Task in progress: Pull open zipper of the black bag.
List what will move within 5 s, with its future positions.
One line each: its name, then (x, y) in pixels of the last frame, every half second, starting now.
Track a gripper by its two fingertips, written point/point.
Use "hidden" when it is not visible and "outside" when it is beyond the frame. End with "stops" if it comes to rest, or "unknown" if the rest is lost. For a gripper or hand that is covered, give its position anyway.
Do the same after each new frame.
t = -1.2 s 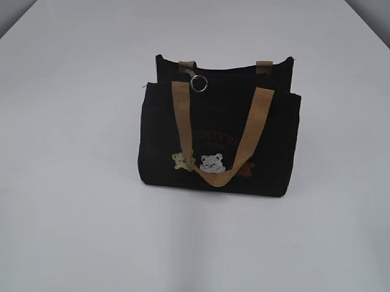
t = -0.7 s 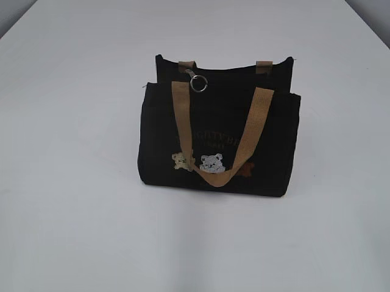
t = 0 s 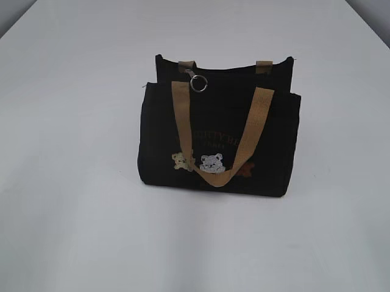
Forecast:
black bag with tan handles: (219, 129) (219, 129) (219, 129) (224, 130) (224, 130) (224, 130) (224, 130) (233, 130) stops
metal ring zipper pull: (197, 82) (197, 82) (197, 82) (203, 83) (203, 83) (203, 83) (203, 79) (276, 76) (287, 82) stops
robot's left gripper: outside (95, 94)/(106, 109) (153, 114)/(161, 127) (174, 121)/(175, 124) (174, 122)/(176, 124) (174, 122)/(176, 124) (174, 122)/(175, 124) (177, 118)/(179, 121) (162, 127)/(175, 134) (82, 150)/(98, 152) outside
robot's right gripper: outside outside outside (384, 137)/outside (236, 80)/(241, 67) (202, 87)/(206, 73) (202, 82)/(203, 81) (275, 67)/(275, 67) (305, 84)/(320, 87) (385, 139)/outside outside

